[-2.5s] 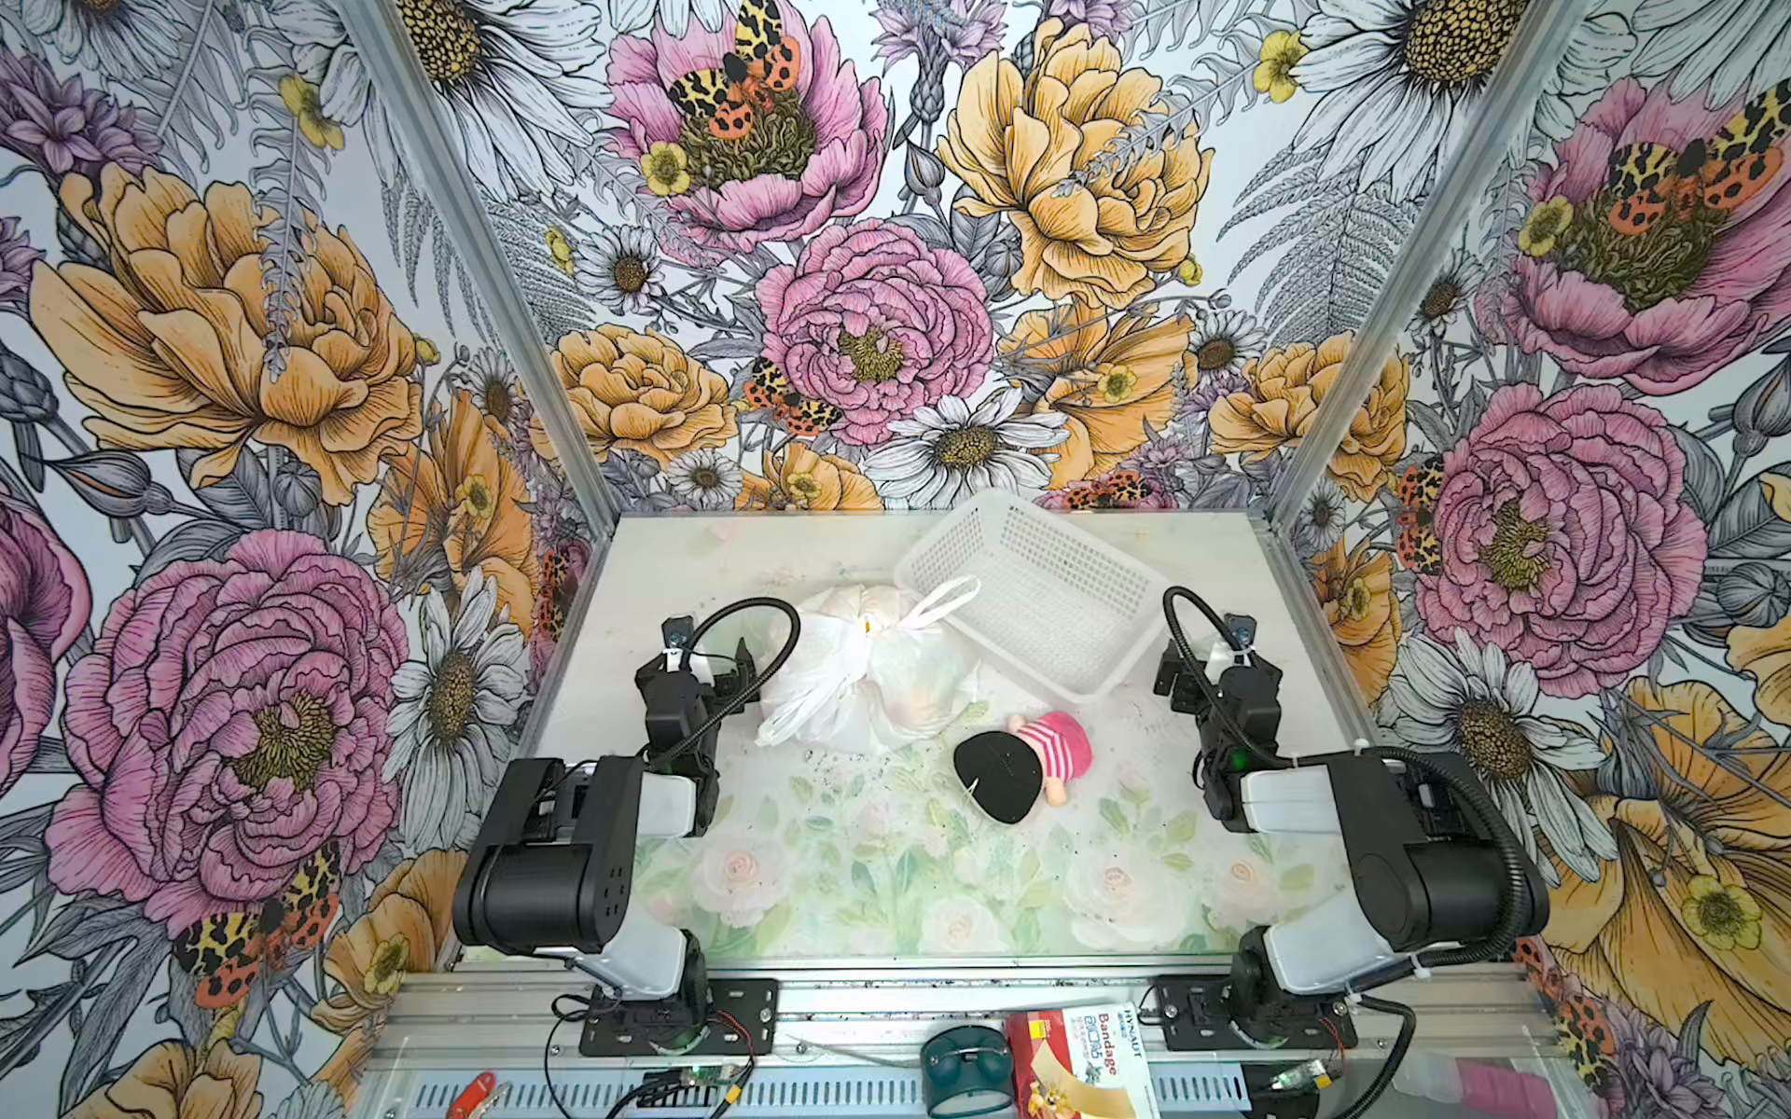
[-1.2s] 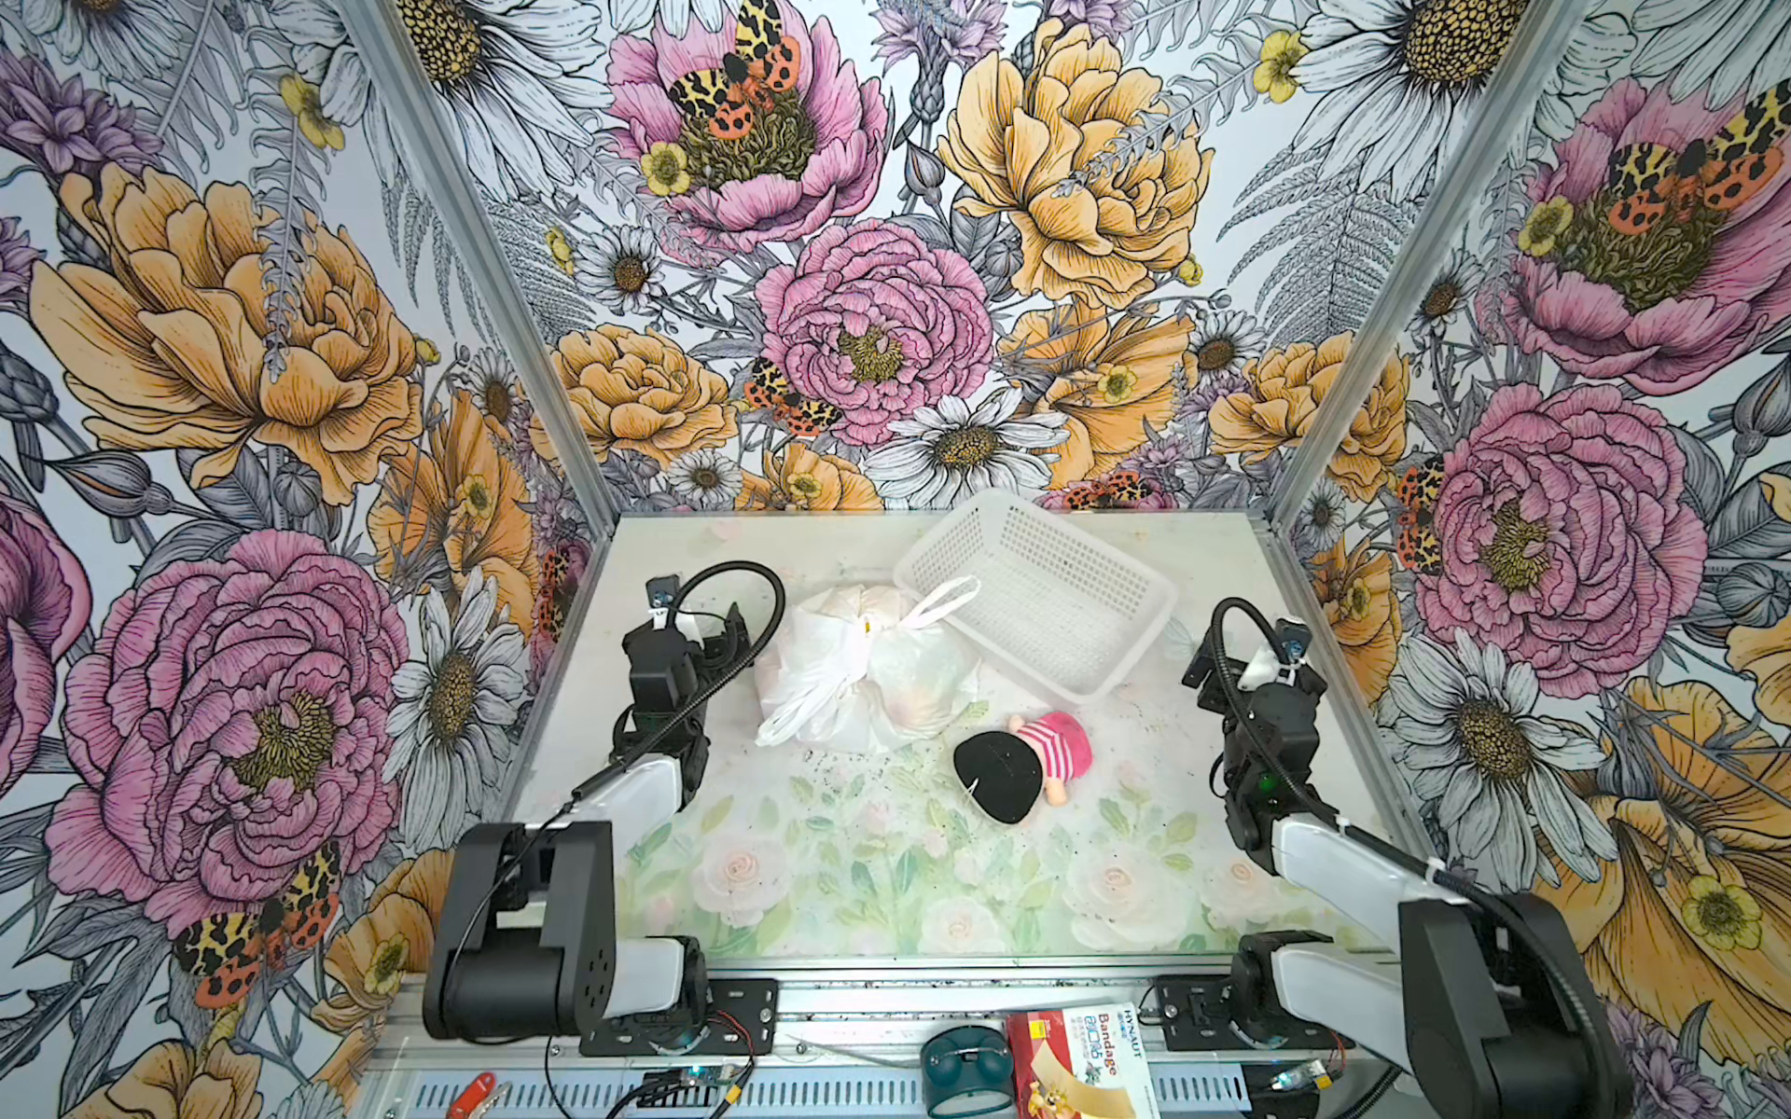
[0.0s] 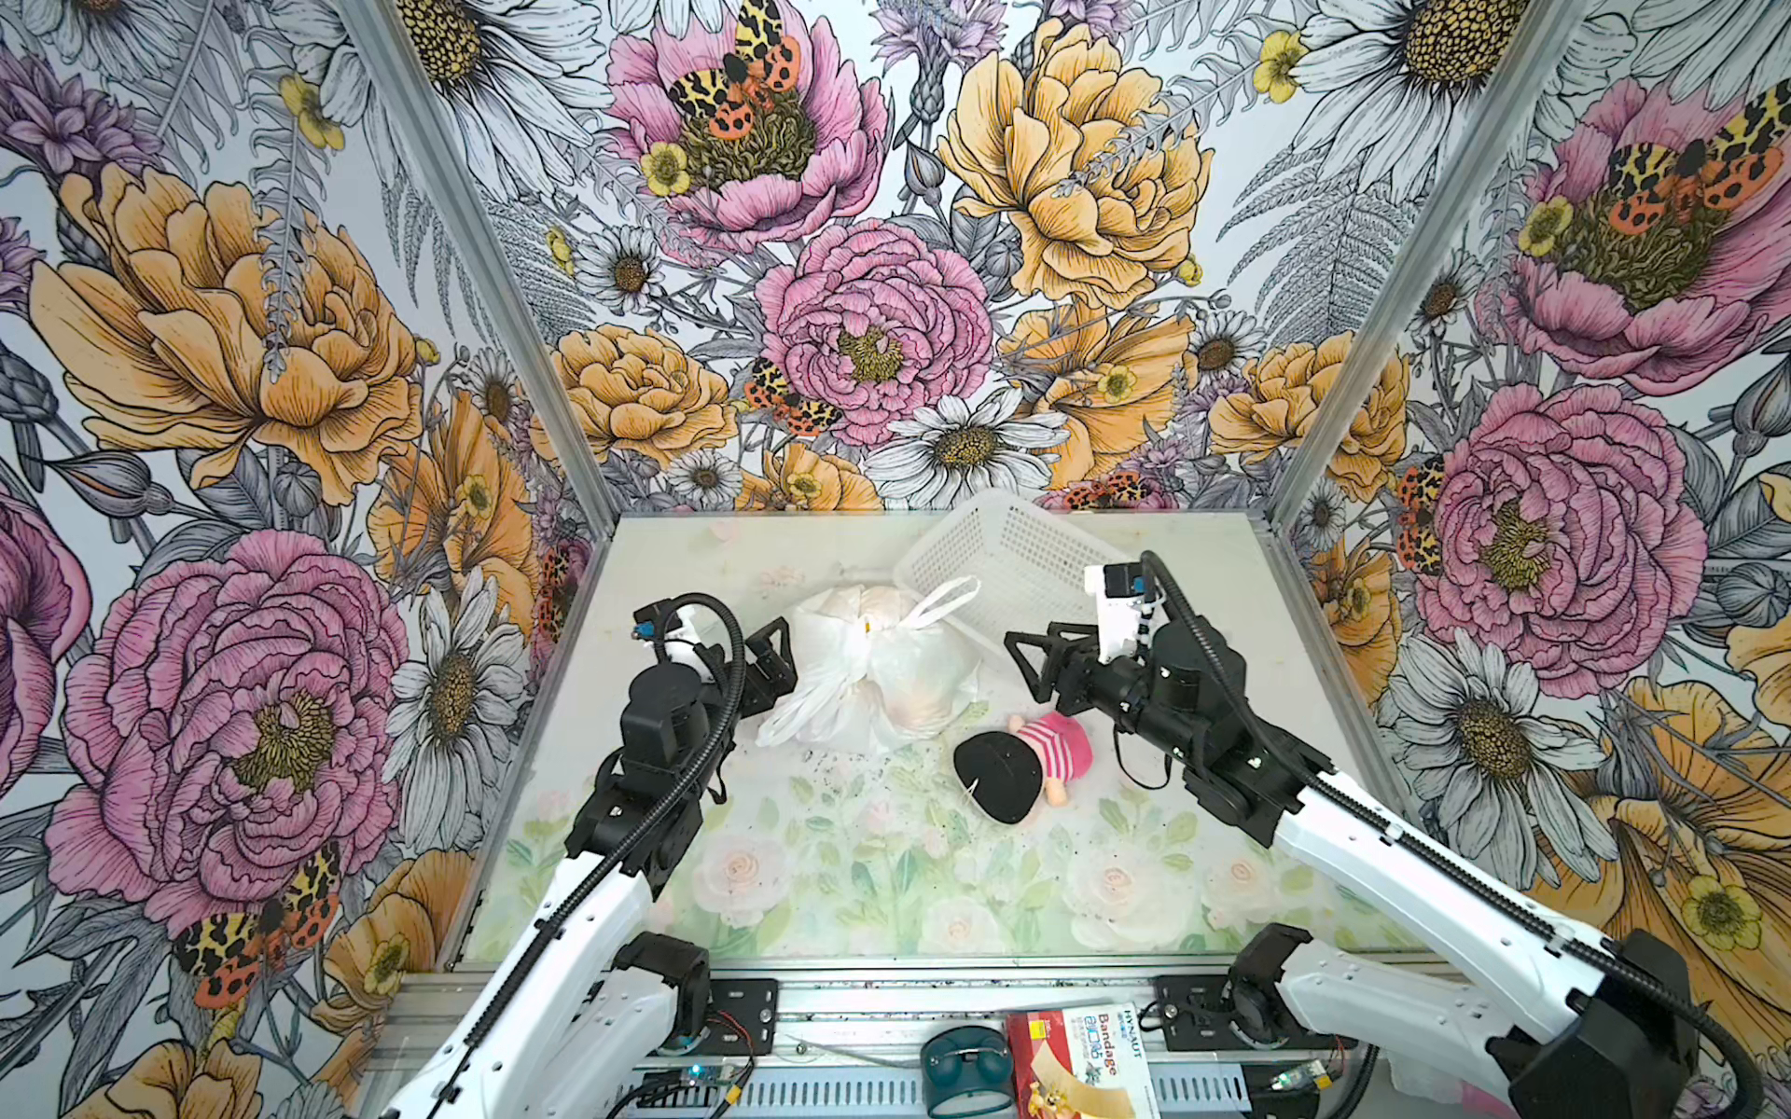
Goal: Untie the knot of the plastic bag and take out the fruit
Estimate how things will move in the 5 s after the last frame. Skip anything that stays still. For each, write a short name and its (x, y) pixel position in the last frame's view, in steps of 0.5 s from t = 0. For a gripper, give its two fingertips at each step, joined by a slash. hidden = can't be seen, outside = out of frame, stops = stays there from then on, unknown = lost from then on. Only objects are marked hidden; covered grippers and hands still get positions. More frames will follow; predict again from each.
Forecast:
robot's left gripper: (723, 647)/(785, 623) (760, 637)/(821, 621) (786, 646)/(853, 634) (791, 652)/(857, 641) (803, 657)/(848, 647) (804, 662)/(851, 652) (807, 658)/(857, 648) (837, 652)/(839, 652) (819, 652)/(878, 643) (847, 655)/(848, 655) (829, 643)/(831, 642)
robot's right gripper: (1007, 636)/(1047, 629) (956, 662)/(1000, 649) (899, 682)/(947, 662) (925, 667)/(926, 667) (898, 679)/(947, 660) (912, 672)/(913, 672) (915, 675)/(916, 675) (909, 672)/(910, 672) (915, 680)/(916, 680) (914, 679)/(915, 678) (939, 668)/(940, 668)

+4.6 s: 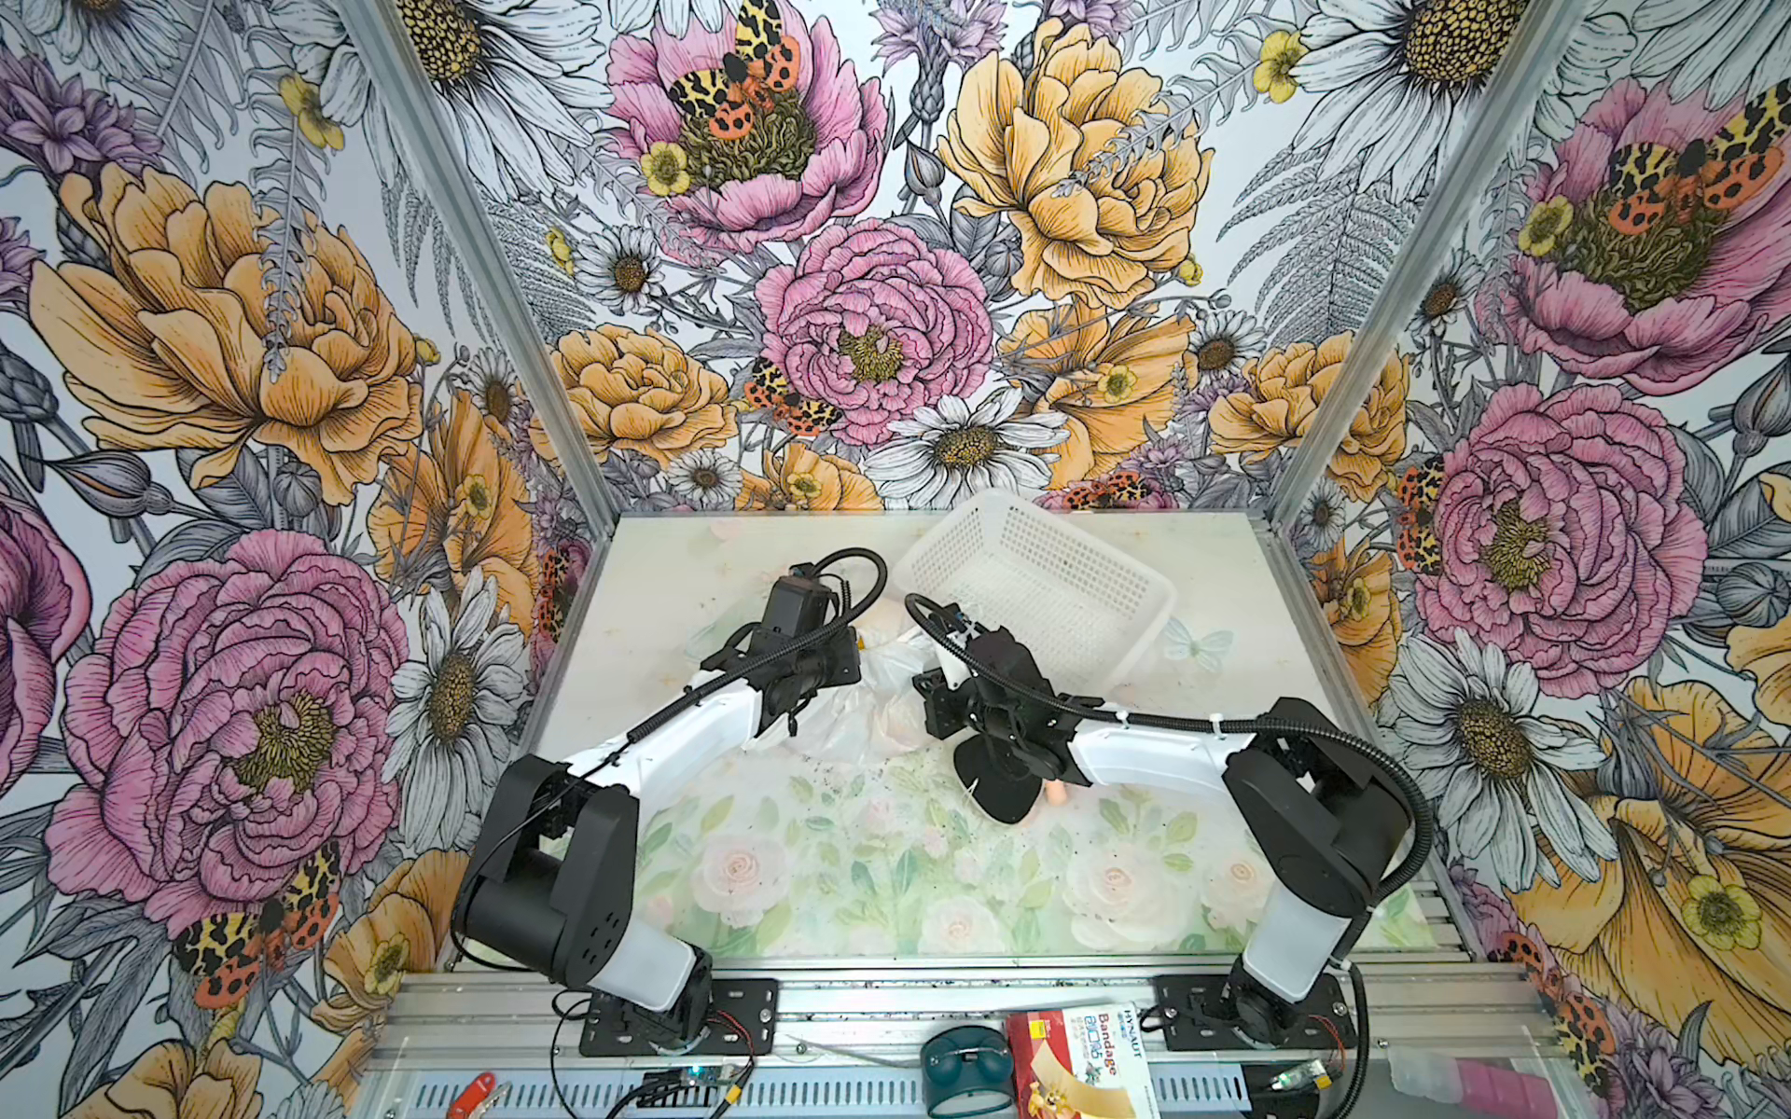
robot's left gripper: (843, 651)/(845, 651) (822, 641)/(824, 641) (807, 644)/(808, 644) (779, 649)/(781, 648) (787, 645)/(788, 644) (797, 640)/(798, 639) (781, 641)/(782, 641) (754, 646)/(755, 645) (723, 663)/(724, 662) (714, 657)/(764, 632) (691, 652)/(758, 623)
robot's right gripper: (917, 679)/(918, 679) (945, 667)/(946, 667) (950, 668)/(951, 668) (979, 663)/(979, 663) (958, 660)/(1003, 649) (903, 662)/(948, 640) (951, 669)/(952, 669) (1000, 662)/(1001, 661) (1016, 661)/(1017, 661) (1004, 655)/(1033, 654) (931, 598)/(989, 578)

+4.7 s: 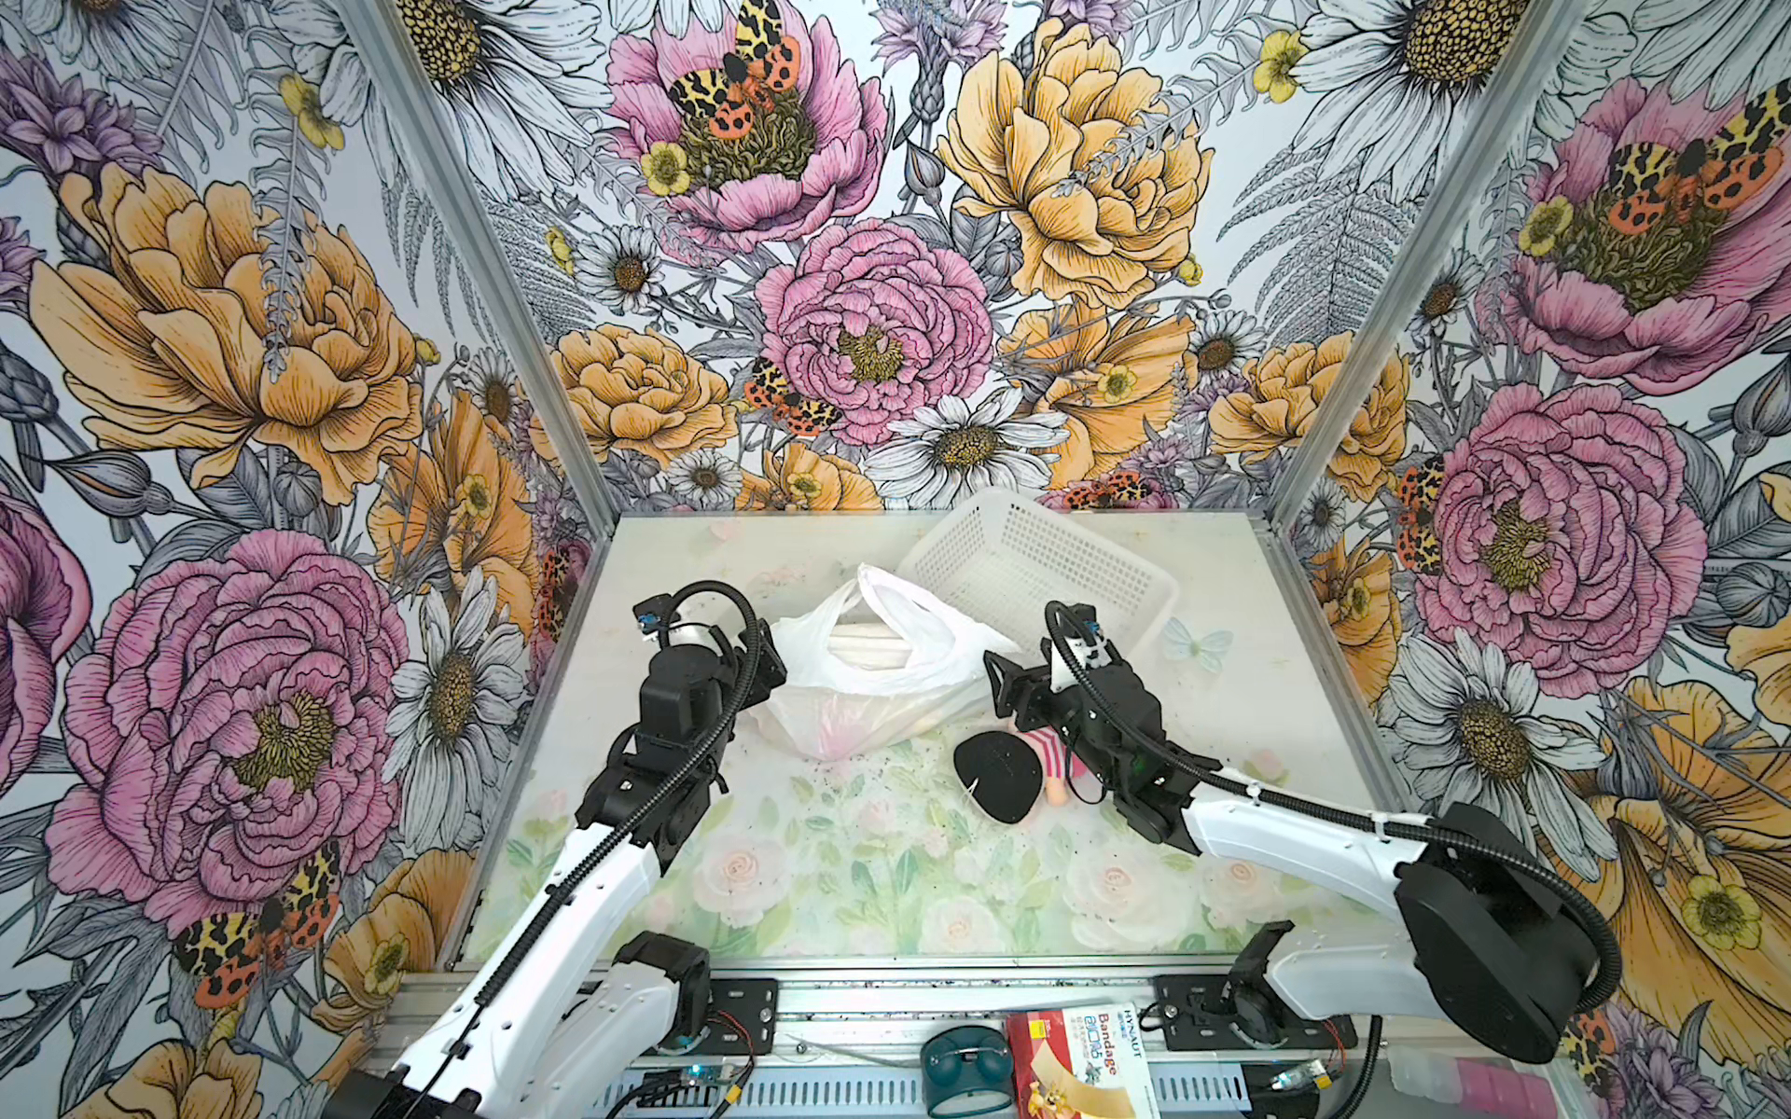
white plastic bag: (873, 669) (871, 669) (872, 667) (875, 664) (878, 666) (876, 667) (876, 652) (871, 647) (839, 639) (832, 654) (856, 691)
robot's left gripper: (700, 653)/(764, 625) (689, 652)/(759, 622) (699, 655)/(771, 627) (763, 600)/(842, 587) (801, 606)/(873, 612) (822, 624)/(823, 624) (784, 542)/(787, 541) (749, 571)/(751, 570) (685, 520)/(687, 519) (728, 628)/(729, 627) (720, 697)/(741, 687)
robot's right gripper: (985, 654)/(1039, 643) (905, 611)/(958, 586) (921, 604)/(942, 593) (956, 605)/(957, 605) (965, 589)/(966, 588) (966, 594)/(968, 594) (992, 597)/(993, 597) (981, 583)/(982, 583) (918, 504)/(919, 504) (936, 576)/(937, 576) (979, 631)/(980, 631)

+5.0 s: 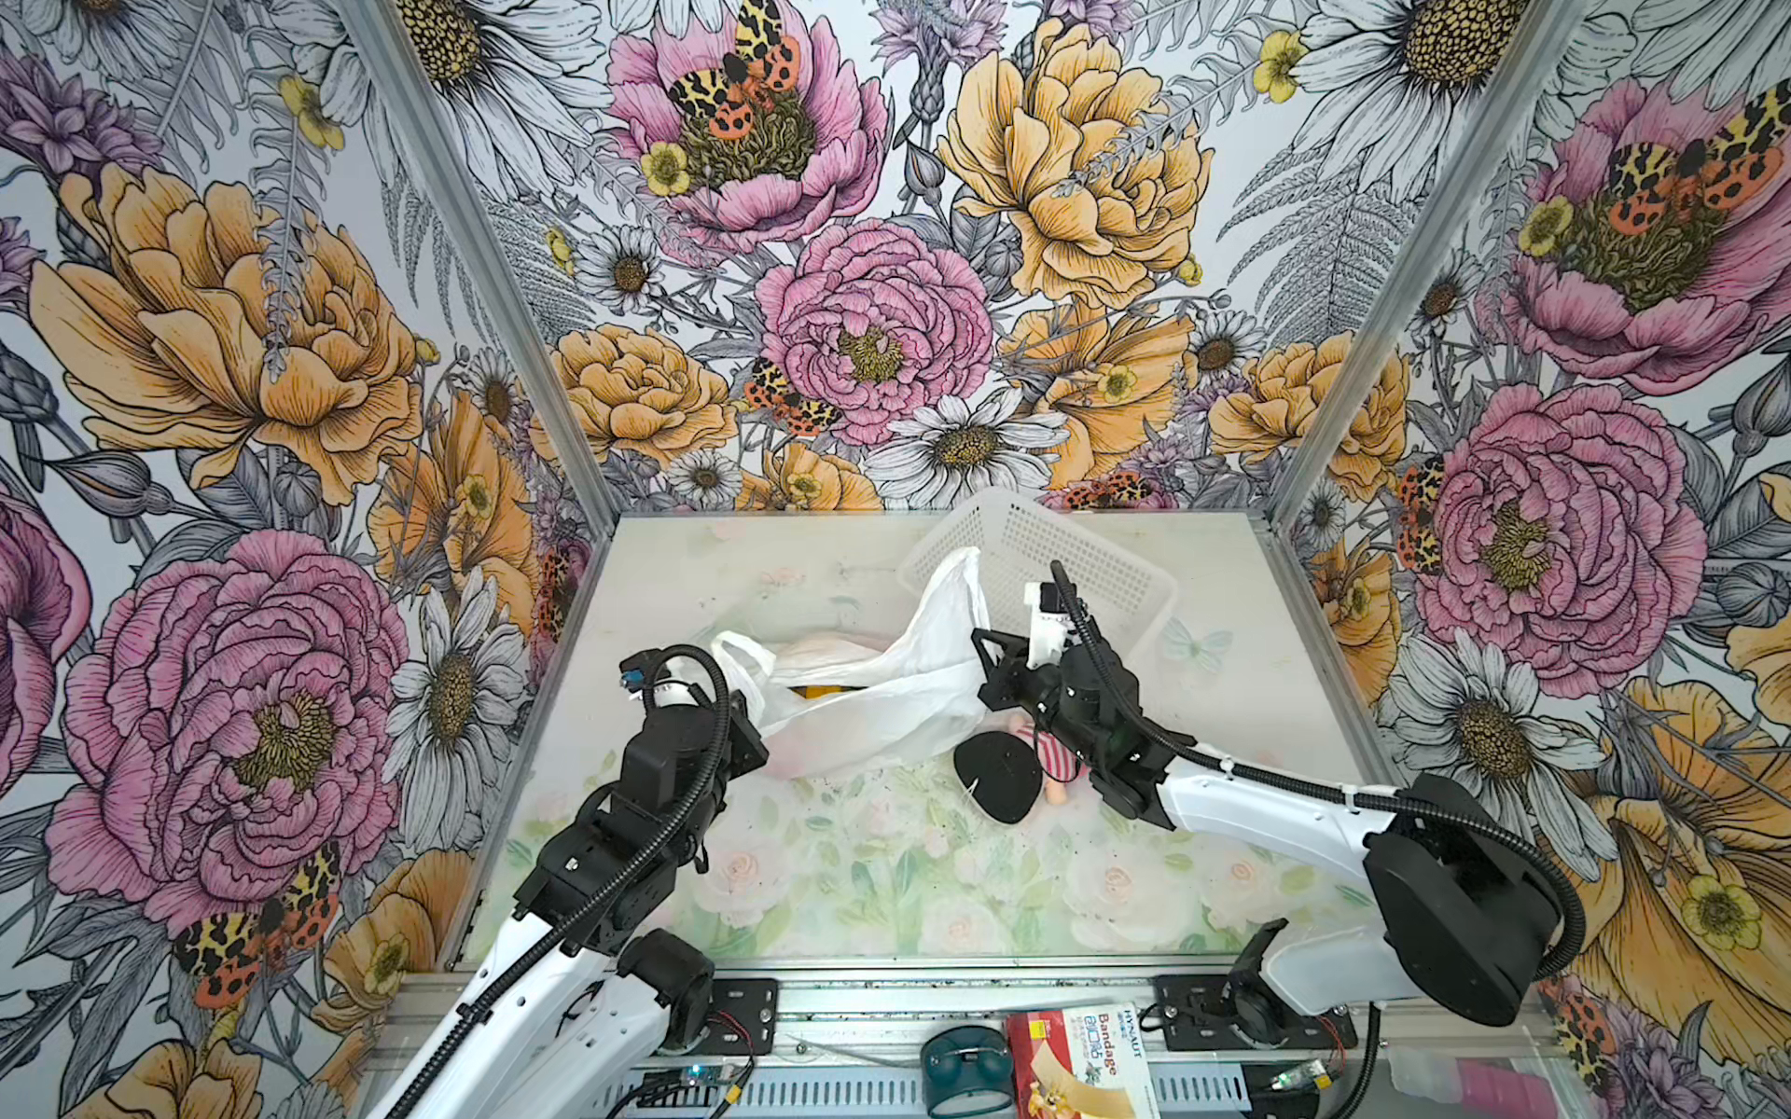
white plastic bag: (856, 691) (854, 688) (852, 685) (851, 683) (855, 685) (856, 685) (856, 685) (856, 685) (856, 685) (862, 652) (823, 610)
red-orange fruit: hidden hidden hidden hidden hidden hidden hidden hidden (876, 674) (890, 663) (837, 599)
robot's left gripper: (727, 701)/(742, 694) (588, 536)/(659, 502) (735, 481)/(812, 484) (817, 548)/(879, 577) (788, 539)/(847, 582) (921, 543)/(950, 592) (875, 626)/(900, 670) (857, 621)/(890, 678) (857, 635)/(864, 644) (843, 536)/(844, 538) (833, 499)/(834, 501)
robot's right gripper: (977, 632)/(977, 632) (985, 630)/(986, 630) (989, 629)/(990, 629) (990, 628)/(991, 628) (996, 627)/(997, 627) (999, 630)/(1000, 630) (1000, 629)/(1001, 629) (1000, 629)/(1001, 629) (1001, 632)/(1002, 632) (996, 631)/(1007, 631) (977, 631)/(1030, 629)

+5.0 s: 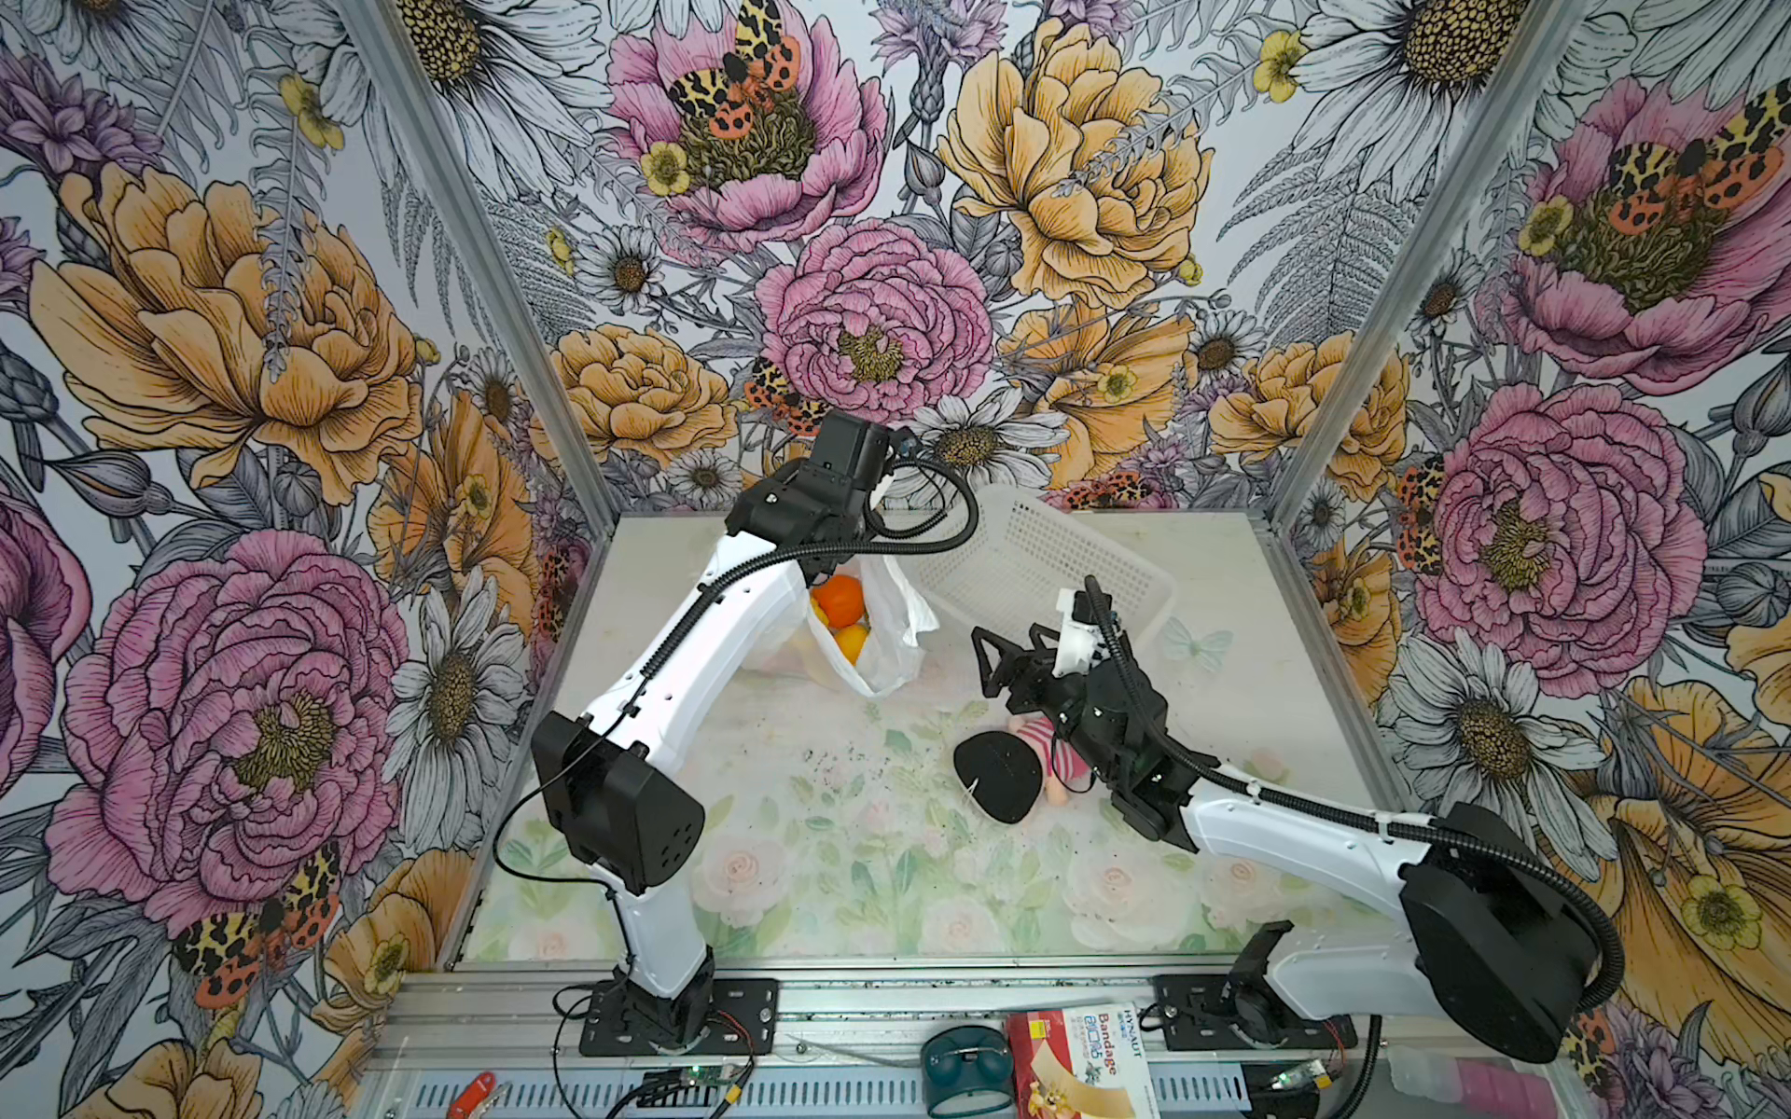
red-orange fruit: (837, 599) (849, 623) (854, 632) (854, 632) (854, 632) (849, 633) (844, 635) (826, 628) stops
yellow fruit: hidden (806, 632) (804, 634) (803, 635) (803, 635) hidden hidden hidden (764, 621) hidden hidden
robot's left gripper: (833, 499)/(834, 501) (836, 590)/(837, 591) (835, 591)/(836, 592) (838, 593)/(839, 594) (821, 588)/(842, 606) (767, 581)/(789, 594) (785, 509)/(787, 509) (742, 508)/(744, 509) (771, 550)/(773, 550) (783, 548)/(785, 548) (788, 548)/(790, 549)
robot's right gripper: (977, 631)/(1030, 629) (946, 643)/(1001, 624) (913, 669)/(971, 635) (888, 685)/(943, 652) (951, 654)/(952, 653) (971, 645)/(972, 644) (951, 634)/(953, 634) (923, 612)/(923, 612) (943, 619)/(948, 619) (968, 626)/(1015, 615) (906, 680)/(946, 656)

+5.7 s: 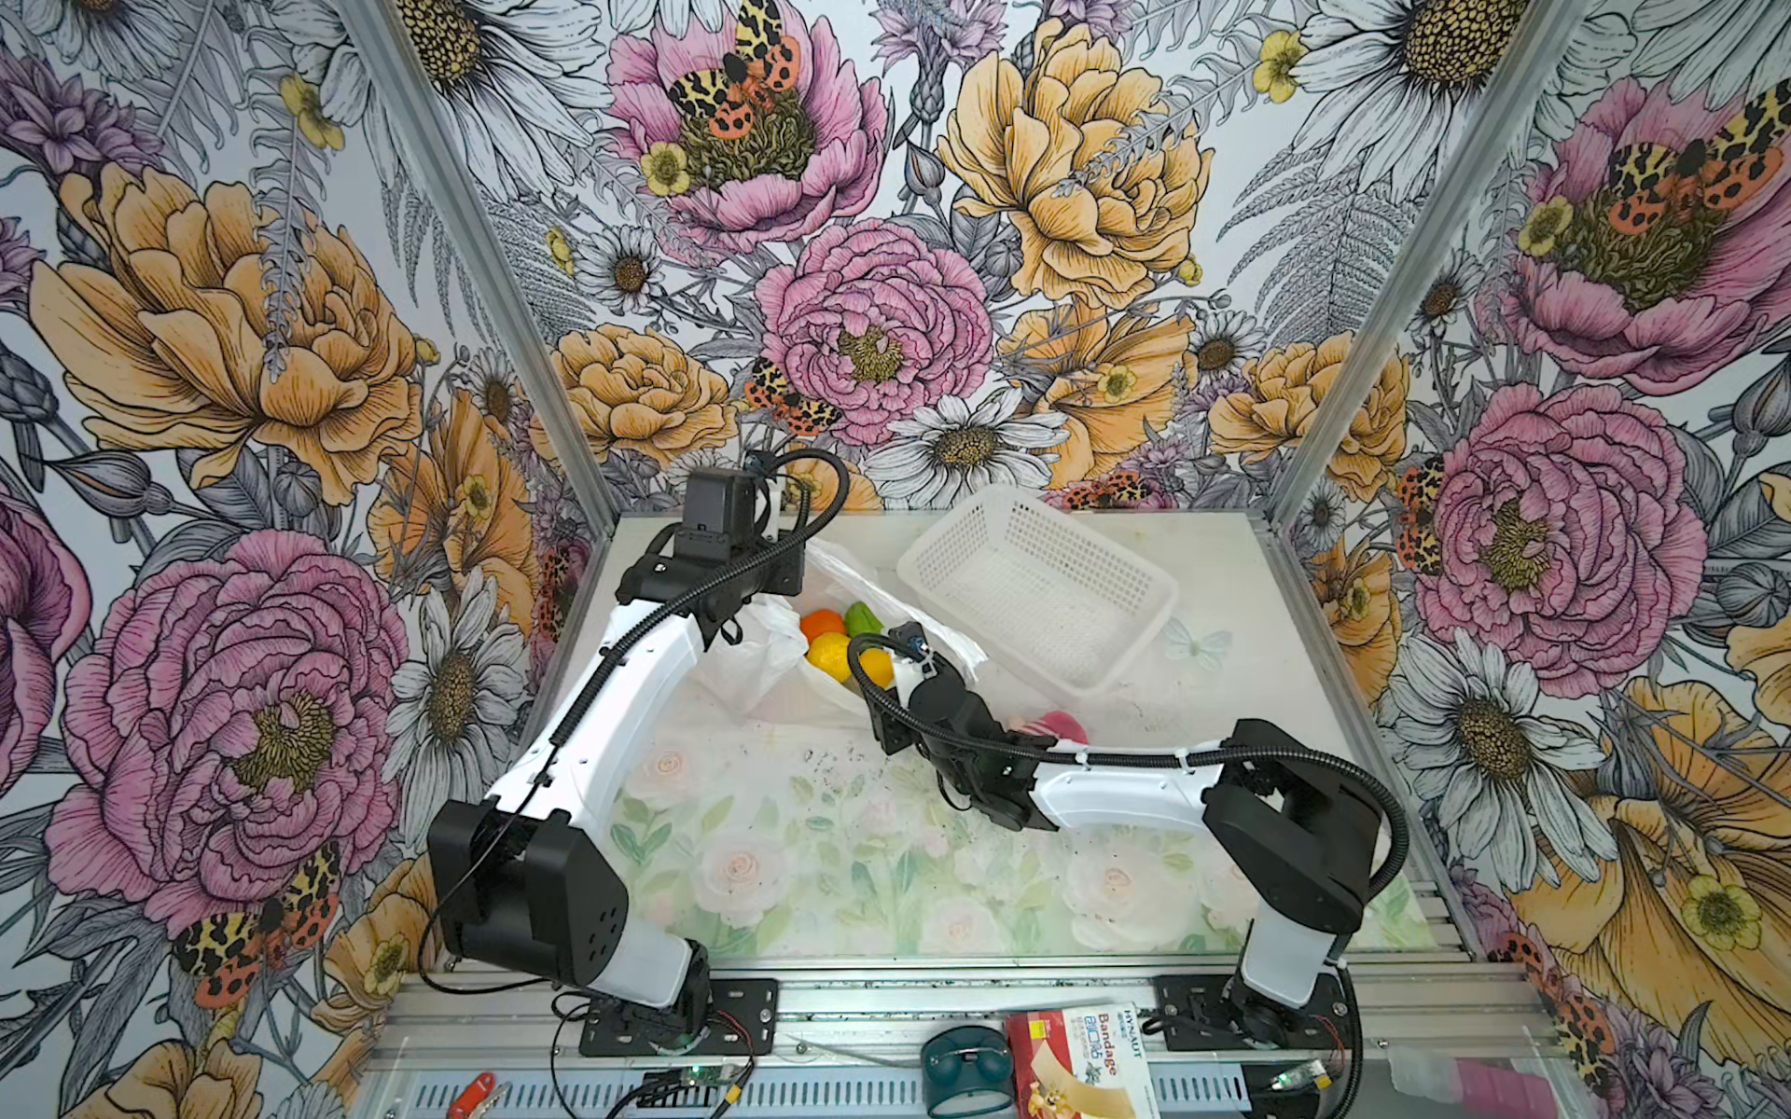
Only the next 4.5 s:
yellow lemon: (831, 657) (831, 655) (834, 657) (834, 660) (834, 660) (837, 660) (820, 669) (797, 693) (789, 705) hidden
robot's right gripper: (863, 680)/(899, 665) (859, 689)/(891, 677) (863, 740)/(893, 727) (865, 773)/(895, 757) (848, 811)/(880, 791) (843, 713)/(869, 702) (816, 681)/(857, 667) (754, 749)/(814, 707) (808, 699)/(863, 669) (803, 672)/(864, 641)

